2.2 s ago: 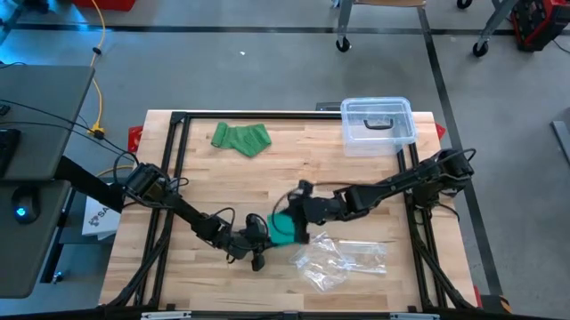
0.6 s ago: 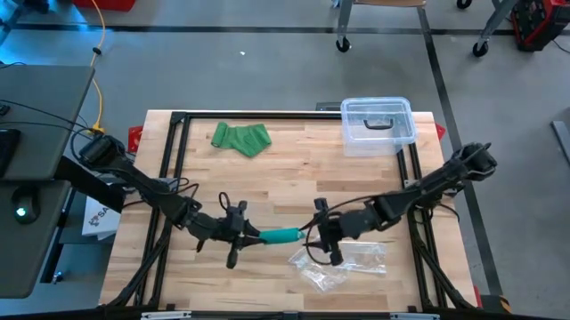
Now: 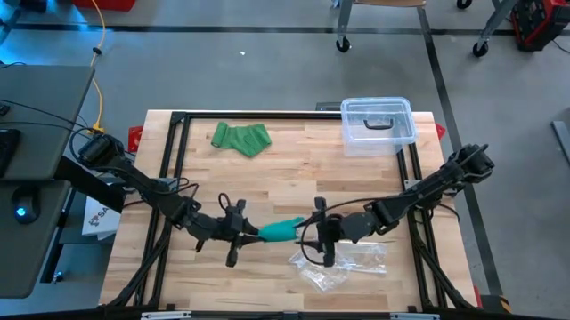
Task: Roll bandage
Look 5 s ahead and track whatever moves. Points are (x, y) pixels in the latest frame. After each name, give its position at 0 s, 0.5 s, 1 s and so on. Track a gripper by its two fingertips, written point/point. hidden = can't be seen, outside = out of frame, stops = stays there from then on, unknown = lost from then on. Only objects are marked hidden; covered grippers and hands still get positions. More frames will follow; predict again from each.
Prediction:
robot's left gripper: (266, 236)/(266, 238) (266, 227)/(266, 229) (265, 226)/(266, 230) (252, 220)/(253, 231) (273, 215)/(276, 227) (279, 228)/(279, 229) (277, 242)/(277, 242) (272, 252)/(272, 252) (270, 252)/(269, 256) (261, 240)/(260, 249) (255, 236)/(254, 244)
robot's right gripper: (295, 241)/(293, 228) (290, 230)/(290, 218) (289, 224)/(289, 223) (290, 223)/(290, 222) (291, 223)/(290, 222) (294, 226)/(293, 225) (297, 223)/(297, 222) (296, 233)/(296, 232) (296, 233)/(296, 232) (296, 232)/(296, 231) (295, 228)/(295, 227)

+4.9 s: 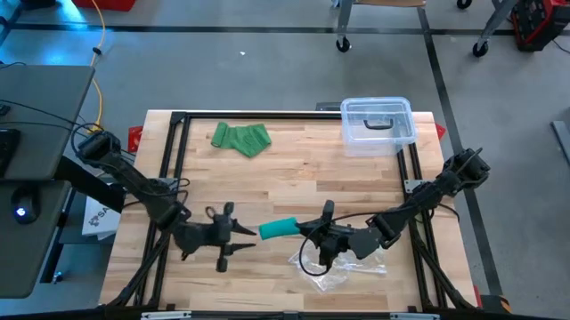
teal bandage: (279, 228) (279, 228) (281, 228) (279, 225) (275, 211) (280, 204) (282, 205) (284, 207) (285, 212) stops
robot's left gripper: (257, 235)/(256, 244) (263, 231)/(264, 237) (270, 228)/(271, 235) (272, 231)/(272, 231) (265, 218)/(265, 218) (271, 212)/(271, 212) (274, 214)/(274, 215) (274, 209)/(274, 210) (273, 207)/(274, 207) (276, 218)/(276, 219) (276, 220)/(276, 220)
robot's right gripper: (295, 228)/(295, 227) (295, 228)/(295, 226) (294, 230)/(294, 229) (295, 228)/(295, 222) (300, 233)/(300, 223) (283, 222)/(282, 224) (278, 211)/(278, 211) (280, 219)/(280, 219) (283, 236)/(283, 236) (290, 224)/(290, 224) (287, 222)/(287, 222)

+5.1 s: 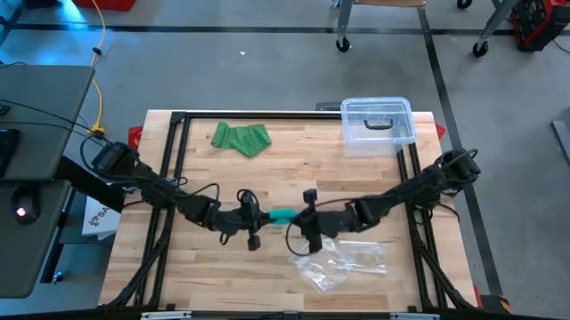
teal bandage: (282, 216) (283, 218) (284, 220) (283, 220) (282, 217) (282, 217) (281, 212) (281, 206) (280, 201) stops
robot's left gripper: (275, 219)/(275, 219) (275, 221)/(276, 225) (275, 222)/(276, 231) (273, 222)/(274, 231) (275, 220)/(276, 228) (279, 221)/(279, 223) (278, 221)/(278, 222) (274, 221)/(274, 222) (272, 226)/(272, 226) stops
robot's right gripper: (287, 220)/(287, 220) (285, 215)/(285, 215) (285, 216)/(285, 216) (285, 216)/(285, 216) (283, 213)/(283, 213) (282, 213)/(282, 213) (283, 211)/(283, 211) (279, 198)/(279, 198) (280, 200)/(281, 194) (278, 187)/(281, 176) (284, 211)/(283, 199)

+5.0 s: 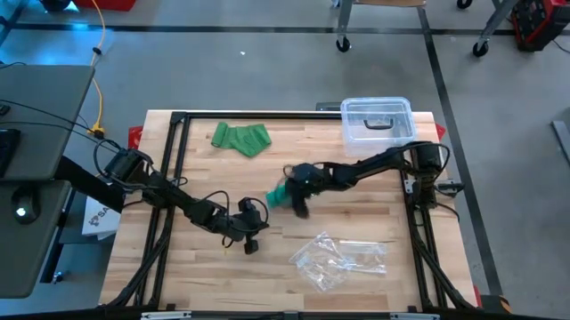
teal bandage: (279, 196) (277, 188) (276, 184) (278, 184) (281, 188) (283, 190) (284, 192) (285, 195) (285, 198) (289, 202) (294, 213)
robot's left gripper: (268, 225)/(268, 225) (268, 223)/(268, 223) (266, 195)/(266, 195) (273, 193)/(273, 193) (277, 197)/(277, 197) (273, 191)/(273, 191) (281, 209)/(281, 209) (280, 207)/(280, 207) (283, 206)/(283, 206) (283, 206)/(283, 206) (288, 206)/(288, 206)
robot's right gripper: (282, 204)/(282, 192) (279, 193)/(280, 182) (286, 199)/(284, 187) (288, 198)/(287, 187) (289, 207)/(288, 195) (294, 212)/(292, 201) (289, 214)/(287, 203) (298, 218)/(296, 208) (291, 210)/(289, 200) (293, 198)/(294, 193) (312, 218)/(313, 214)

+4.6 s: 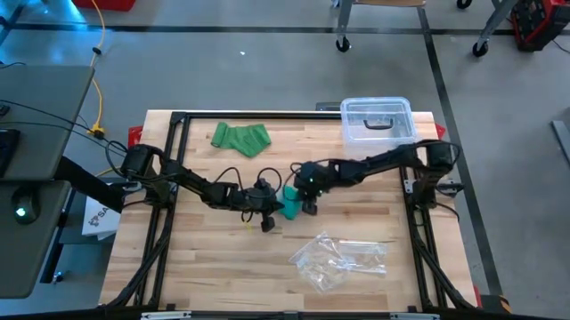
teal bandage: (289, 203) (296, 216) stops
clear plastic bag: (322, 262) (322, 262) (322, 262) (322, 262) (322, 262) (321, 262) (319, 257) (307, 238) (300, 228) stops
robot's left gripper: (284, 206)/(284, 206) (288, 207)/(288, 207) (285, 207)/(285, 207) (286, 207)/(286, 207) (278, 218)/(278, 219) (275, 227)/(275, 227) (277, 224)/(277, 225) (285, 219)/(285, 220) (295, 214)/(296, 224) (298, 214)/(299, 226) (299, 220)/(300, 231)
robot's right gripper: (298, 202)/(298, 198) (311, 219)/(312, 215) (298, 206)/(299, 201) (296, 216)/(296, 212) (315, 232)/(315, 227) (324, 238)/(321, 230) (320, 234)/(320, 234) (317, 219)/(317, 219) (316, 219)/(316, 219) (312, 223)/(312, 223) (311, 223)/(311, 223)

